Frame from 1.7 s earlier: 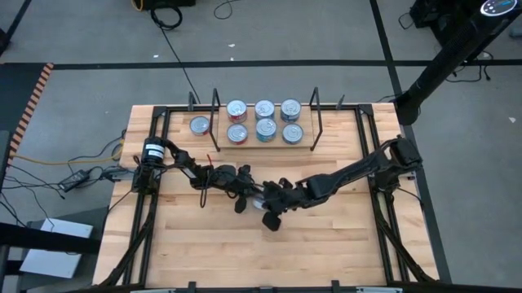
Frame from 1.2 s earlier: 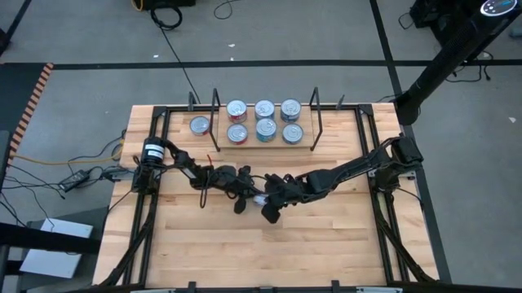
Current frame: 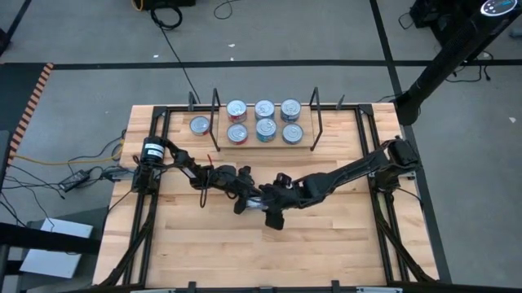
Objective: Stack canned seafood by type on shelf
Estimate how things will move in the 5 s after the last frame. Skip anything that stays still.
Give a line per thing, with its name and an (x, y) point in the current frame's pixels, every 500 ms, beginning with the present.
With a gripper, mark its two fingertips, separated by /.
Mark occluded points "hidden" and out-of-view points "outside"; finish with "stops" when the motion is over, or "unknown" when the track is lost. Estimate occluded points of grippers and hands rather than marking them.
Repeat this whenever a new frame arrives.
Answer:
blue seafood can: (257, 202) (256, 201) (254, 199) (252, 197) (257, 192) (280, 149) (287, 132) (291, 130) (291, 132) (292, 131) hidden
robot's left gripper: (263, 195)/(263, 195) (263, 195)/(263, 195) (263, 195)/(263, 195) (263, 195)/(263, 195) (259, 177)/(259, 177) (250, 177)/(250, 177) (253, 176)/(253, 176) (253, 177)/(253, 177) (253, 179)/(253, 179) stops
robot's right gripper: (263, 211)/(267, 194) (256, 211)/(260, 194) (256, 214)/(258, 199) (255, 209)/(256, 201) (260, 201)/(261, 192) (287, 150)/(289, 142) (290, 136)/(291, 128) (294, 134)/(294, 126) (292, 141)/(292, 130) (293, 142)/(295, 129) (277, 140)/(280, 132)

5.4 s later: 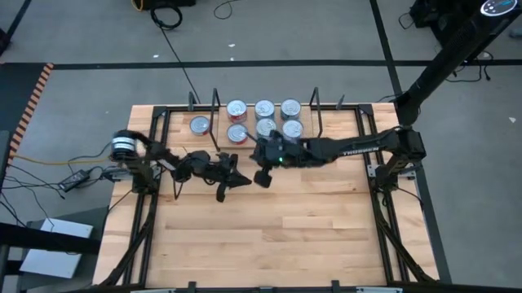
robot's left gripper: (252, 183)/(252, 183) (246, 164)/(246, 164) (214, 118)/(214, 118) (200, 111)/(200, 111) (196, 127)/(196, 127) (200, 128)/(200, 128) (199, 126)/(199, 126) (199, 128)/(199, 128) (198, 134)/(198, 134) (193, 138)/(193, 138) (190, 148)/(190, 148)
robot's right gripper: (251, 157)/(251, 157) (256, 170)/(256, 170) (276, 159)/(276, 159) stops

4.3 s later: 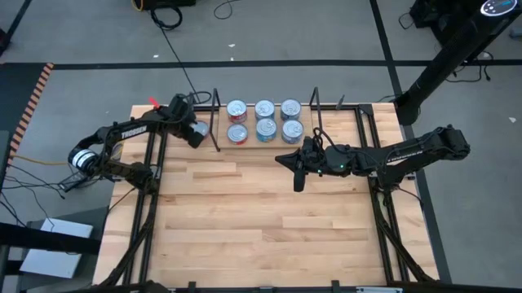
red seafood can: (199, 130) (197, 131) (196, 132) (193, 134) (189, 137) (186, 144) (190, 160) (196, 173) (199, 183) (210, 202) (229, 210)
robot's left gripper: (194, 134)/(194, 134) (188, 148)/(188, 148) (193, 150)/(193, 150) (193, 132)/(193, 132) (194, 139)/(194, 139) (183, 154)/(183, 154) (190, 174)/(190, 174) (191, 170)/(192, 170) (194, 183)/(194, 183) (207, 204)/(207, 204) (233, 213)/(233, 213)

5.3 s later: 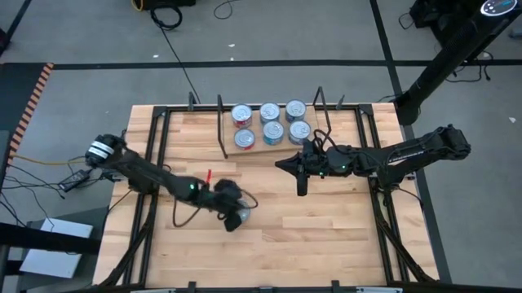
robot's left gripper: (244, 208)/(244, 208) (223, 157)/(223, 157) (224, 139)/(224, 139) (224, 145)/(224, 145) (234, 171)/(234, 171) (232, 186)/(232, 186) (228, 188)/(228, 188) (230, 191)/(230, 191) (238, 199)/(238, 199) (244, 201)/(244, 201) (244, 205)/(244, 205)
robot's right gripper: (275, 164)/(275, 163) (277, 163)/(277, 163) (277, 162)/(277, 162) (278, 162)/(278, 162) (278, 173)/(278, 173) (273, 187)/(273, 187) (247, 218)/(247, 218) (244, 227)/(244, 227) (248, 226)/(248, 225) (246, 220)/(246, 220) (242, 211)/(242, 211)

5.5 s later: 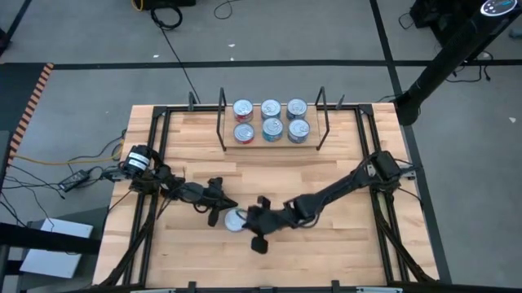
red seafood can: (237, 219) (236, 218) (236, 217) (232, 216) (230, 211) (230, 210) (231, 209) (232, 209) (234, 196) (236, 167) (237, 141)
robot's right gripper: (242, 227)/(242, 226) (237, 240)/(237, 240) (235, 234)/(235, 233) (232, 217)/(233, 217) (233, 209)/(233, 209) (232, 212)/(233, 206) (235, 215)/(235, 198) (237, 216)/(236, 202) (237, 214)/(237, 205) (243, 173)/(243, 164) (239, 140)/(239, 132)

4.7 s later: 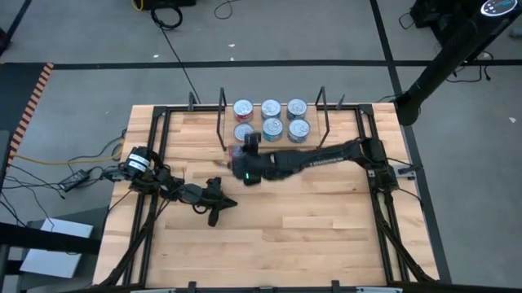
red seafood can: (237, 155) (237, 133) (238, 133) (240, 133) stops
robot's left gripper: (236, 205)/(236, 206) (236, 206)/(236, 206) (236, 206)/(236, 206) (236, 206)/(236, 206) (236, 206)/(236, 206) (237, 206)/(237, 206) (237, 206)/(237, 206) (239, 202)/(239, 202) (241, 192)/(241, 192) (240, 176)/(240, 176) (227, 161)/(227, 162)
robot's right gripper: (242, 156)/(242, 148) (239, 133)/(239, 125) (243, 134)/(243, 126) (243, 140)/(243, 128) (245, 139)/(246, 126) (244, 135)/(245, 125) (248, 143)/(248, 142) (273, 158)/(273, 158) (305, 164)/(305, 164) (323, 160)/(323, 160) (334, 153)/(334, 153)

